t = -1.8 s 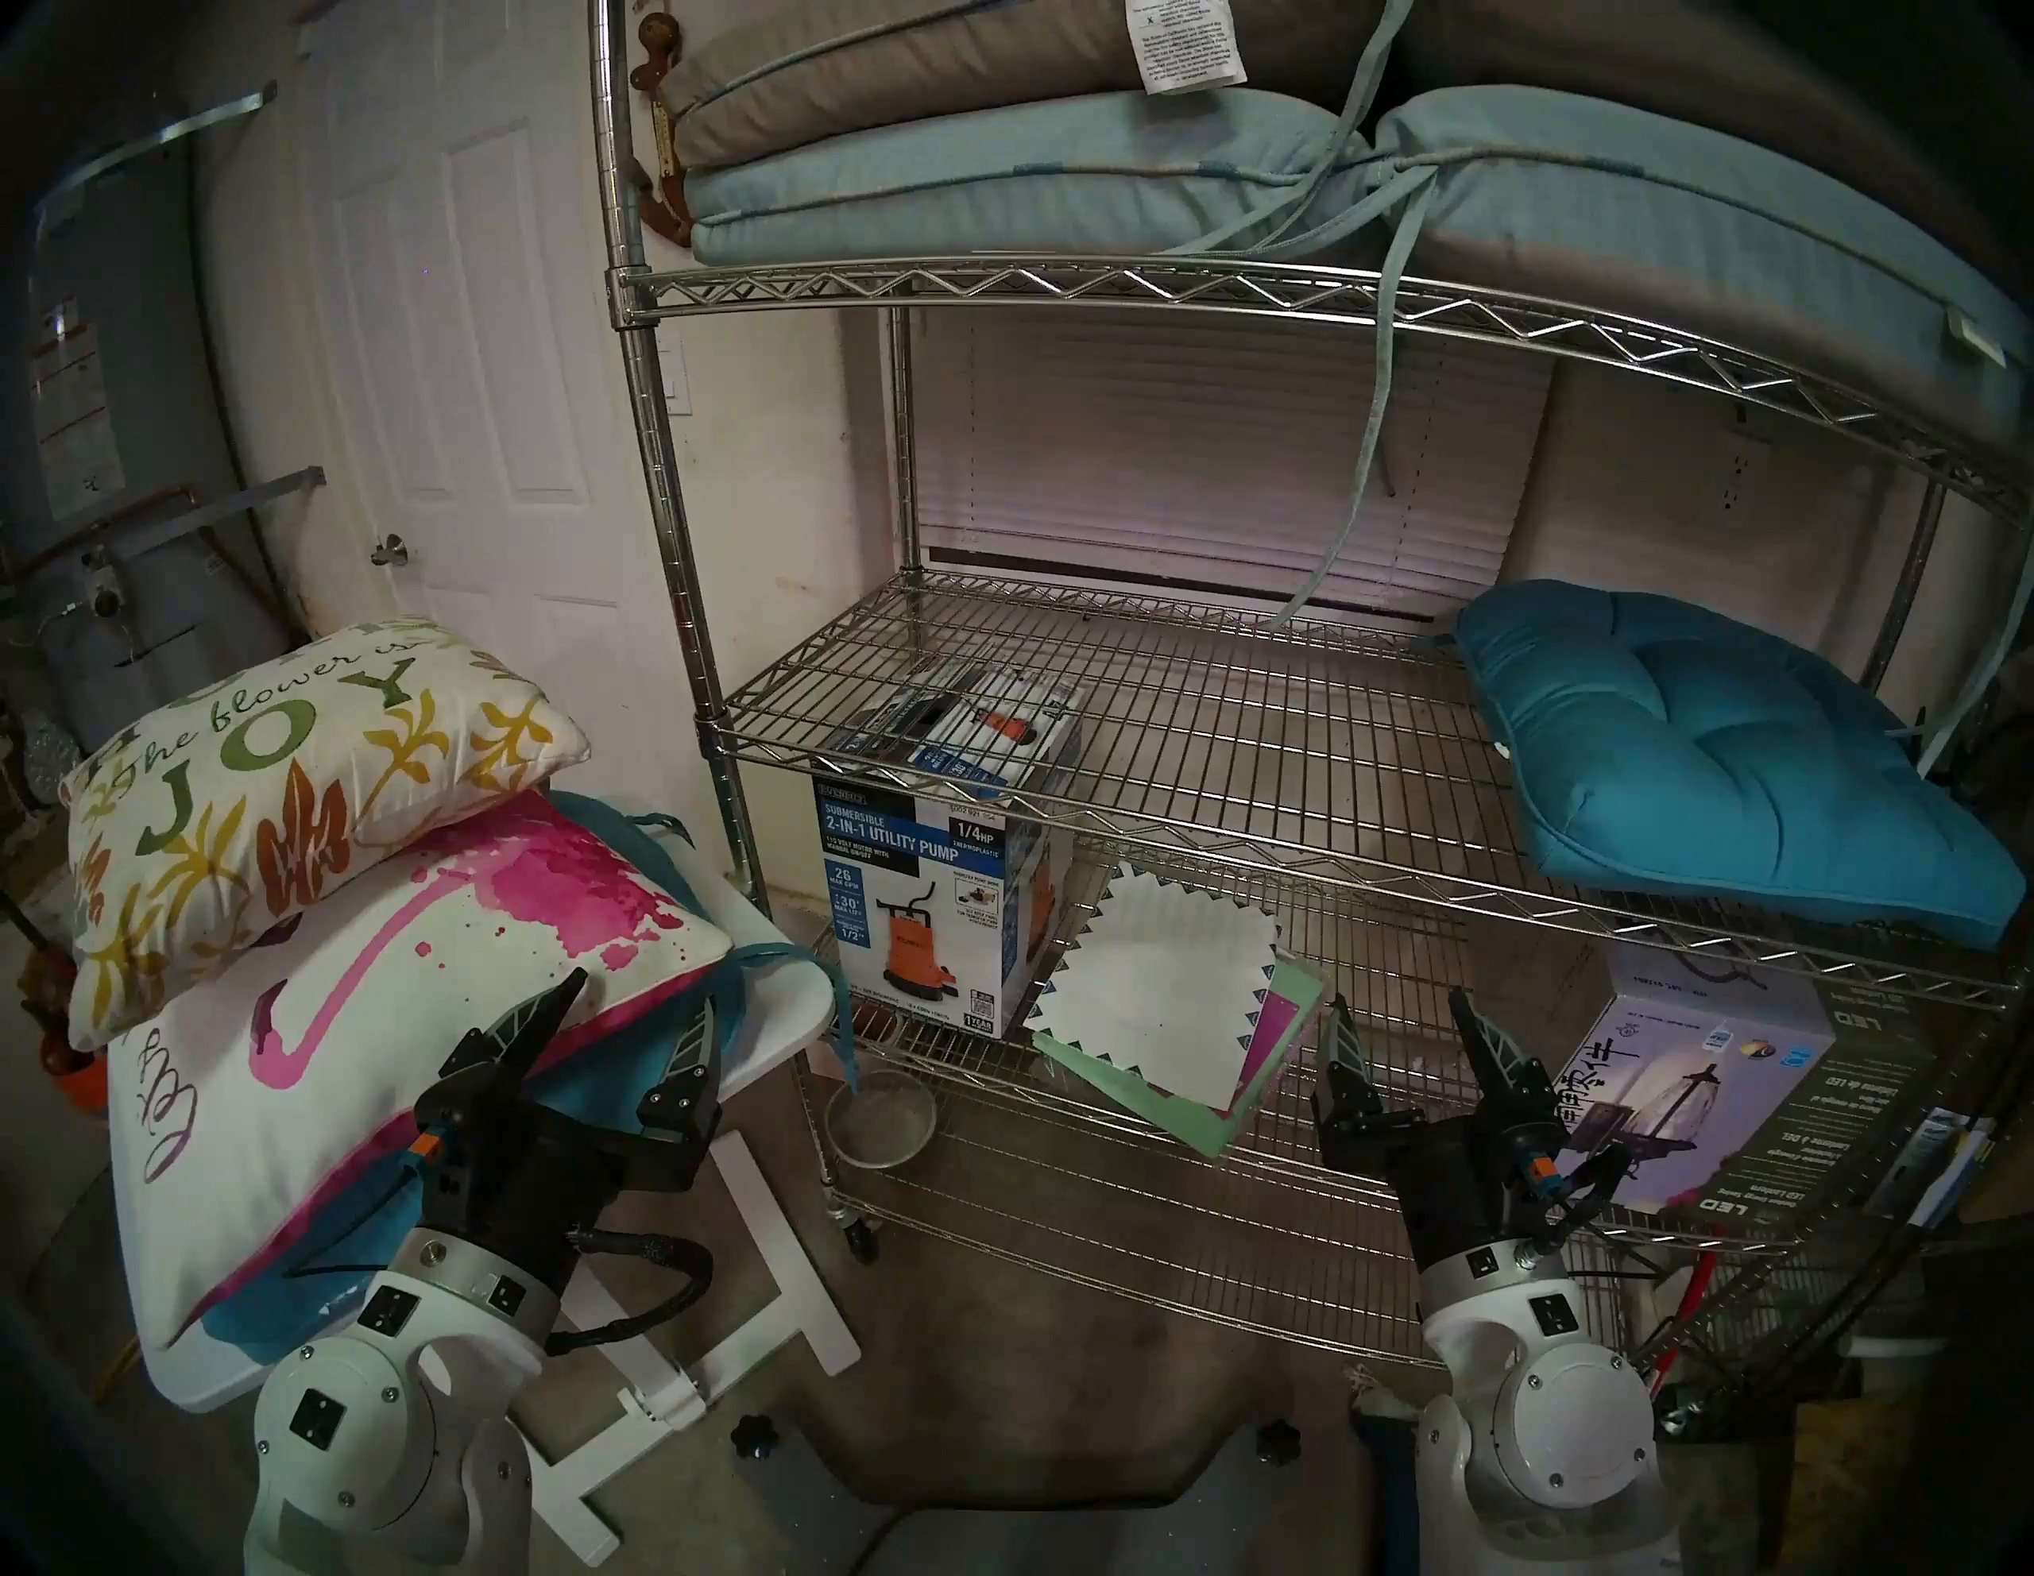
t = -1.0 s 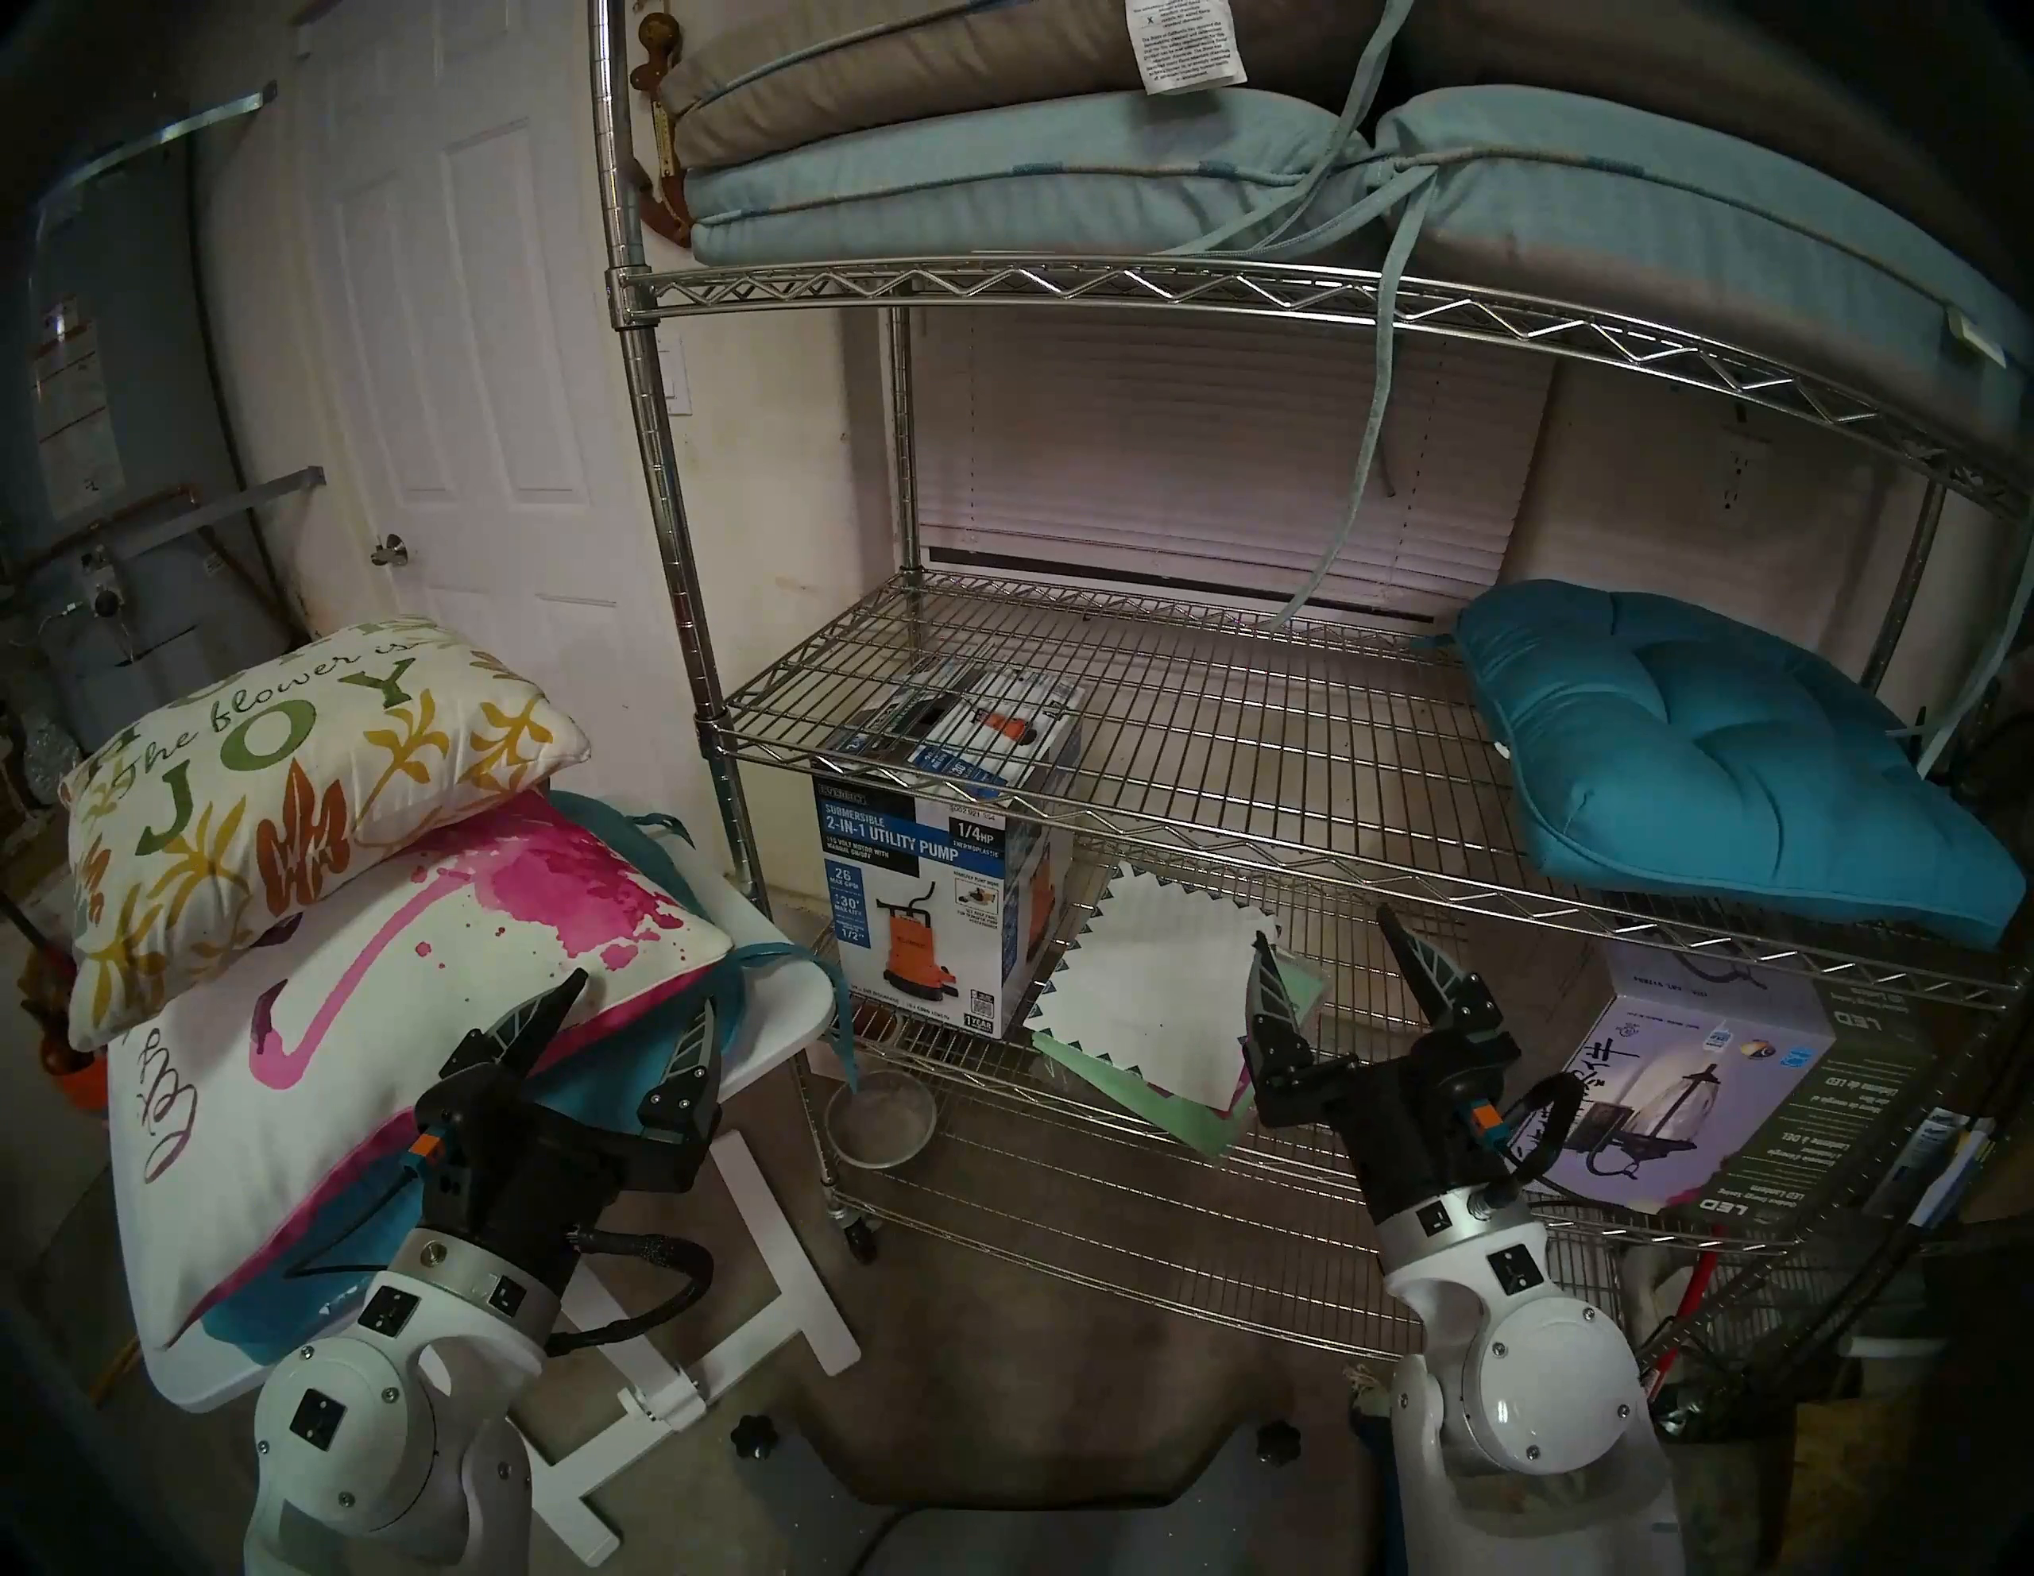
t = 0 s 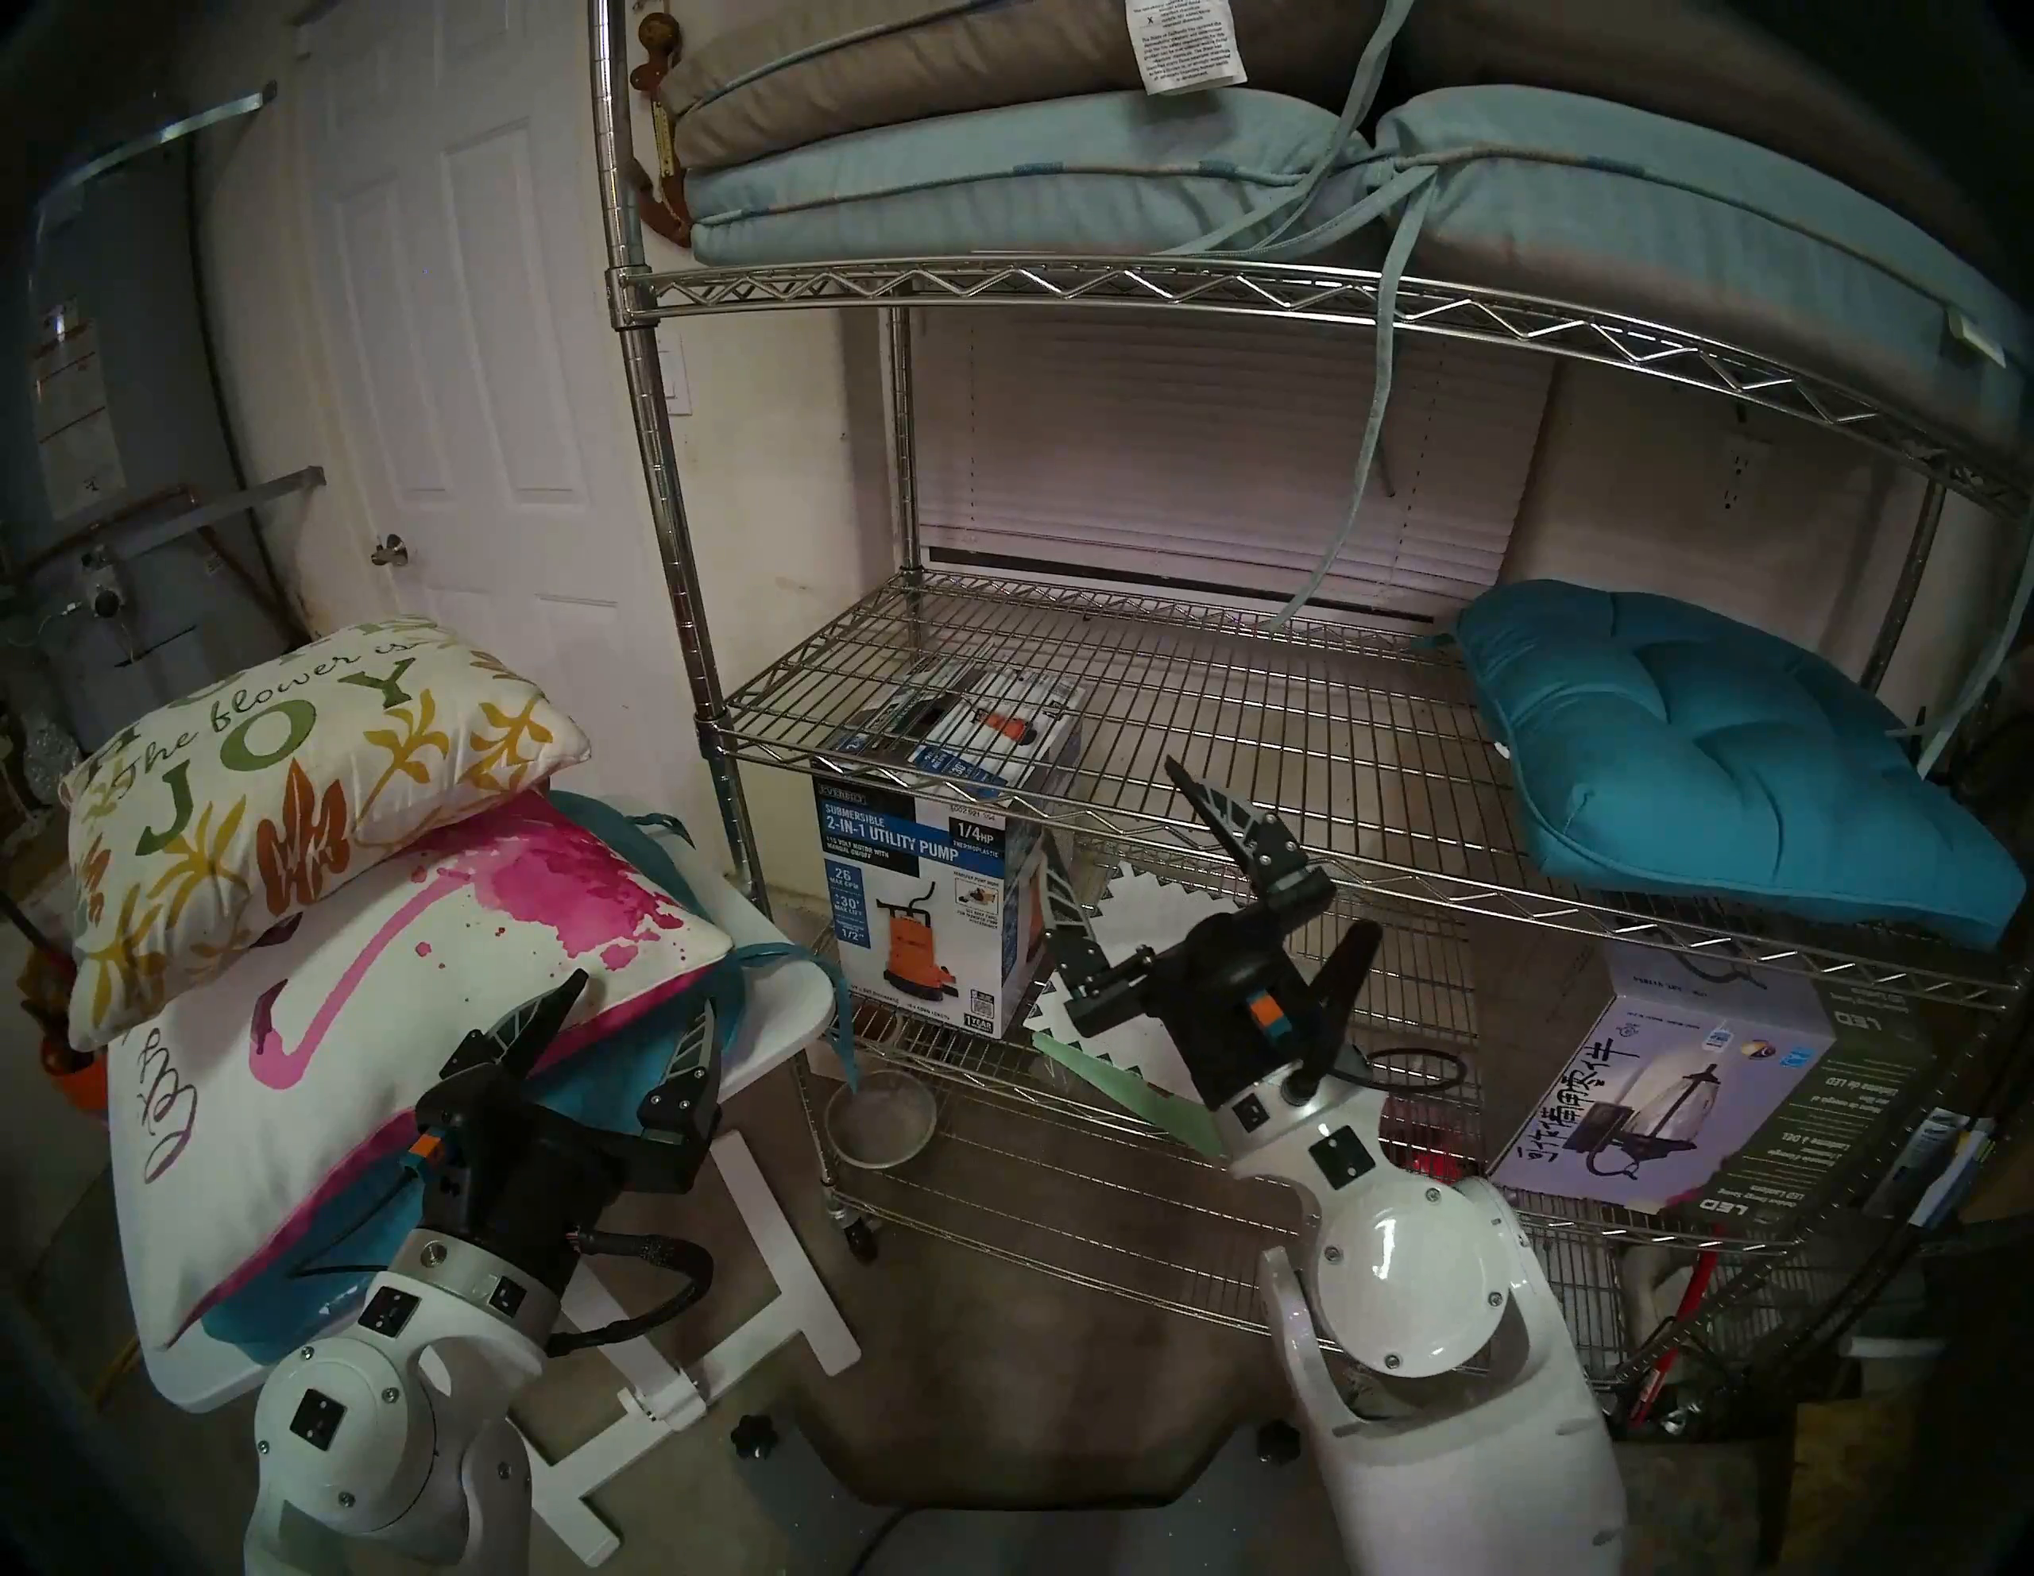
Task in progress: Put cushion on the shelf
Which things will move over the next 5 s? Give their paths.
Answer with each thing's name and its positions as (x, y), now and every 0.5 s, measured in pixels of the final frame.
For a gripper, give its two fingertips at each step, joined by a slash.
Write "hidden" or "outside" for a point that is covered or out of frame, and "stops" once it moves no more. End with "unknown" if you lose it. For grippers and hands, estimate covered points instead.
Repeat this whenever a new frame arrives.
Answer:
right gripper: (1042, 871)/(1166, 759) (944, 801)/(1055, 705) (890, 763)/(988, 664) (823, 740)/(906, 629) (728, 724)/(794, 601) (661, 747)/(712, 614) (612, 790)/(650, 650) (576, 820)/(613, 683) (552, 805)/(580, 683) (534, 794)/(537, 680) (520, 819)/(514, 694)

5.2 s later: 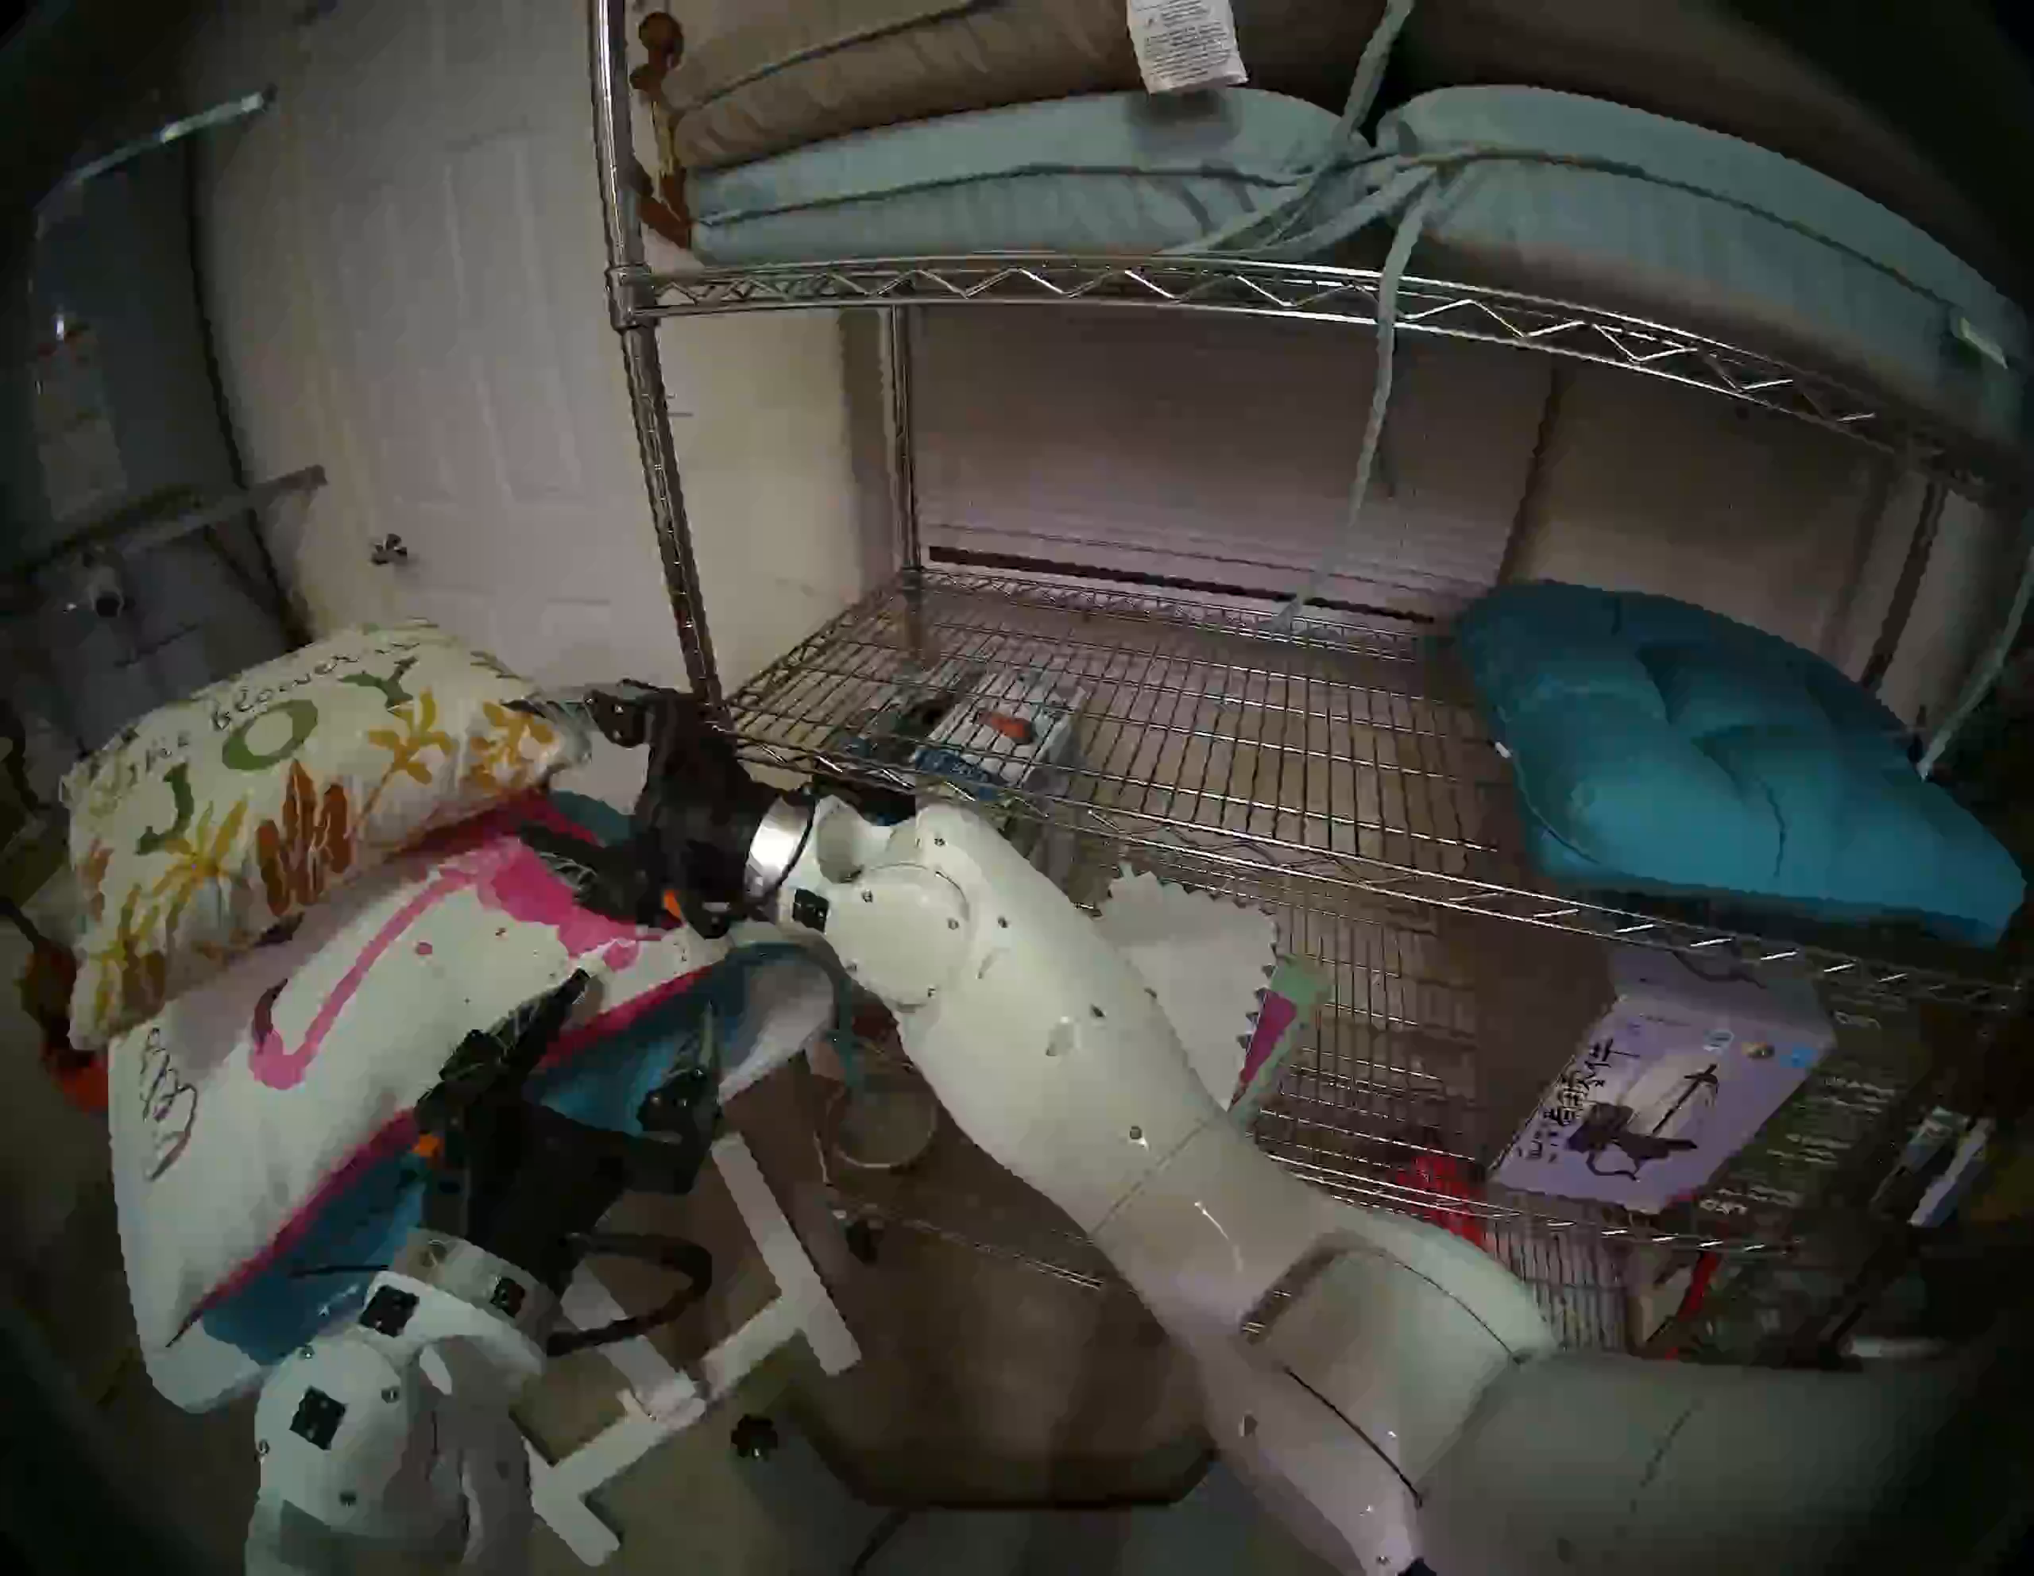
floral JOY cushion: (292, 797) (291, 799) (289, 801) (273, 790) (290, 770) (396, 757) (577, 774) (757, 791) (887, 771) (974, 727) (1065, 672)
right gripper: (515, 829)/(505, 699) (499, 817)/(485, 691) (483, 804)/(464, 683) (481, 758)/(466, 687) (510, 703)/(499, 658) (618, 664)/(611, 618) (790, 663)/(787, 623) (961, 661)/(962, 627) (1092, 645)/(1096, 608) (1175, 621)/(1181, 586) (1255, 586)/(1264, 554)

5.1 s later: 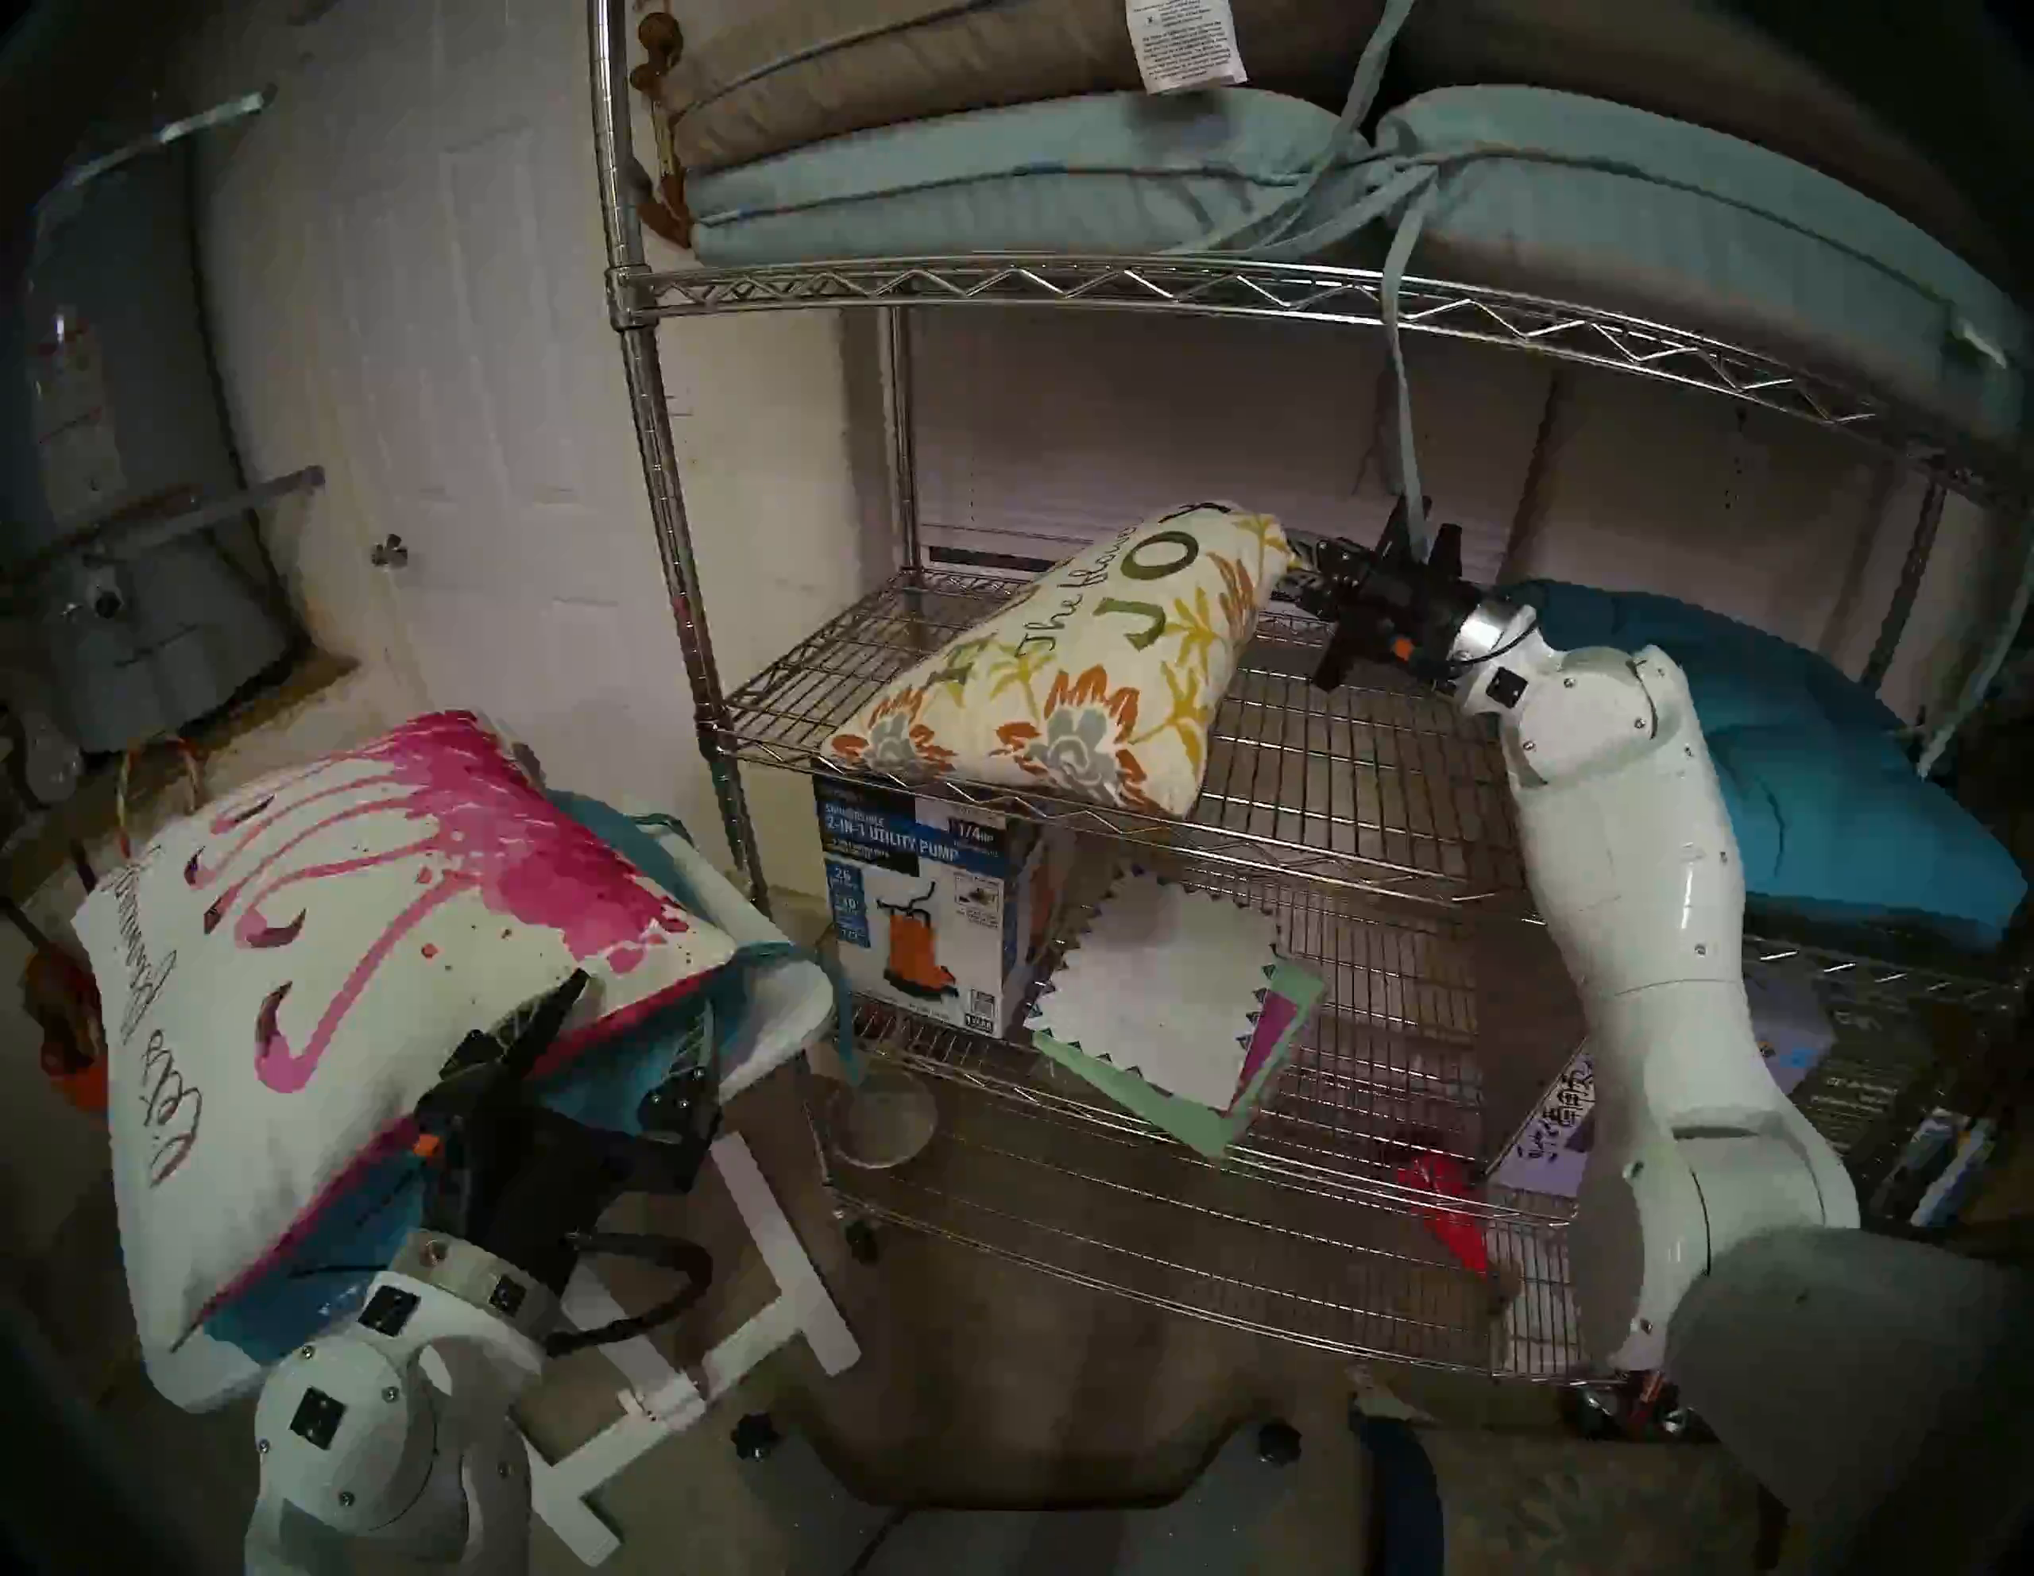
floral JOY cushion: (1084, 661) (1179, 627) (1290, 616) (1392, 614) (1469, 620) (1544, 615) (1616, 608) (1682, 607) (1724, 615) (1737, 631) (1742, 642)
right gripper: (1271, 578)/(1281, 547) (1360, 545)/(1370, 518) (1471, 542)/(1484, 520) (1573, 553)/(1586, 531) (1650, 569)/(1663, 547) (1721, 583)/(1734, 561) (1789, 597)/(1802, 575) (1855, 612)/(1867, 590) (1899, 628)/(1911, 606) (1916, 646)/(1928, 623) (1929, 655)/(1942, 632)

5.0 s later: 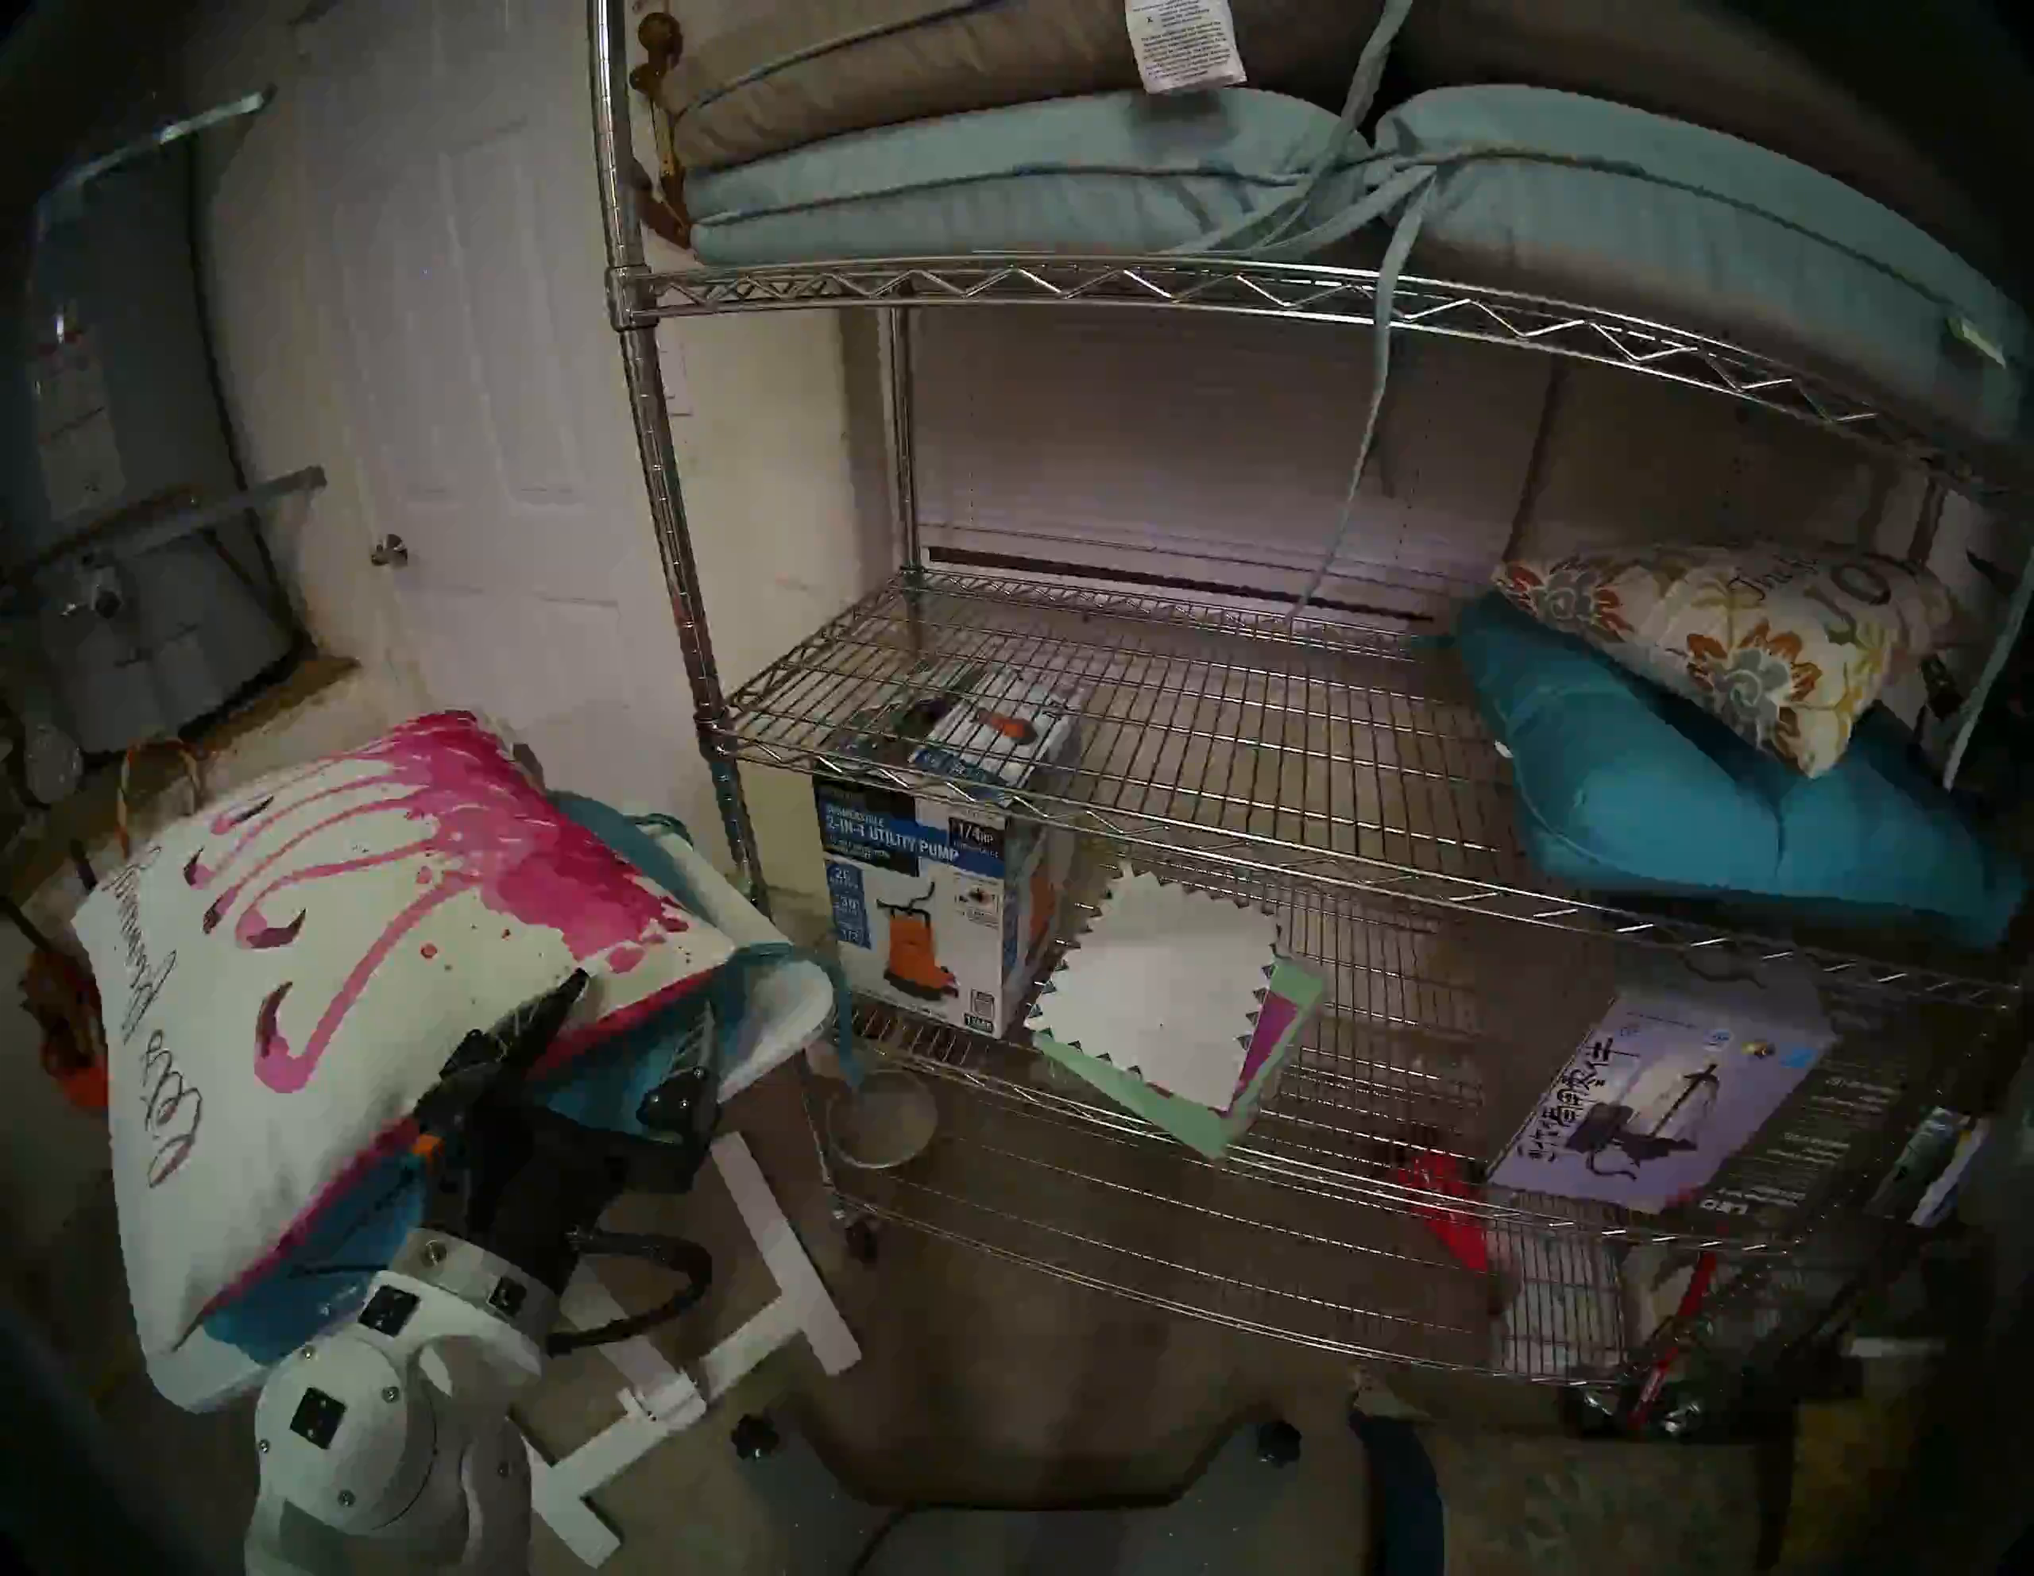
right gripper: (1929, 655)/(1942, 632) (1936, 670)/(1948, 648) (1939, 699)/(1961, 664) (1919, 750)/(1983, 667) (1916, 759)/(1985, 671) (1913, 767)/(1987, 674) (1910, 772)/(1989, 677) (1899, 776)/(2001, 699) (1885, 780)/(2007, 716) (1873, 772)/(1994, 694) (1859, 762)/(1976, 665)

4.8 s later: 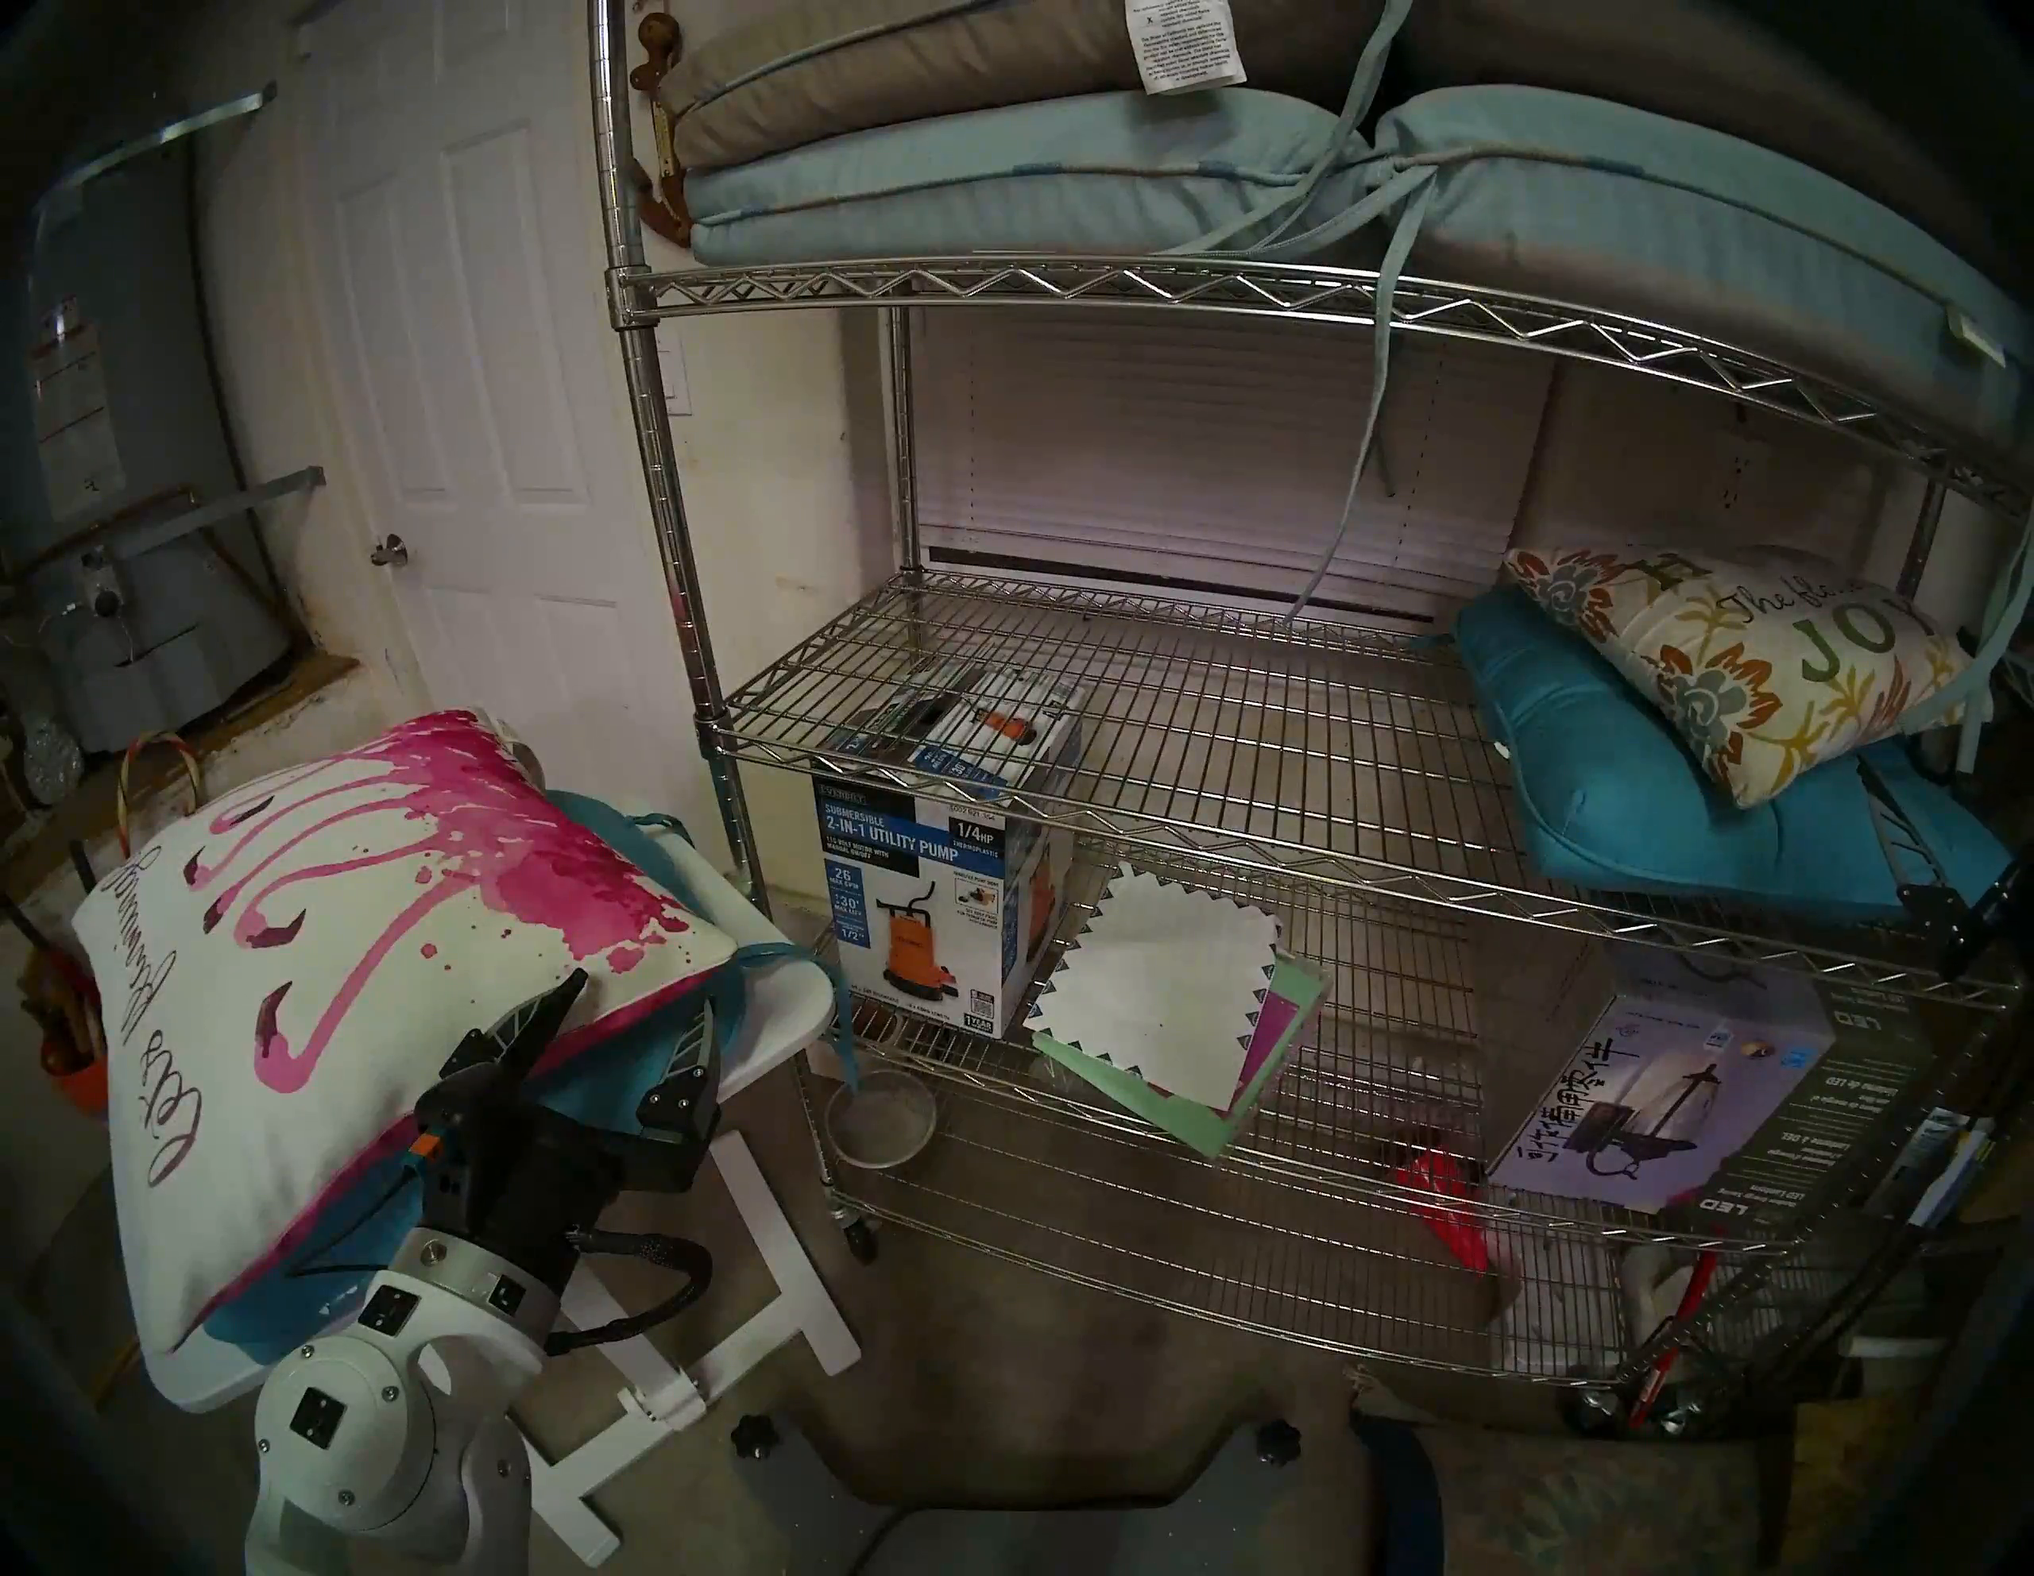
left gripper: (588, 969)/(709, 1001) (580, 969)/(701, 1001) (572, 969)/(693, 1001) (528, 981)/(661, 1031) (466, 998)/(612, 1063) (416, 1051)/(570, 1098) (361, 1132)/(517, 1162) (231, 1195)/(380, 1225) (118, 1238)/(251, 1276) (89, 1265)/(219, 1303) (124, 1325)/(241, 1363)

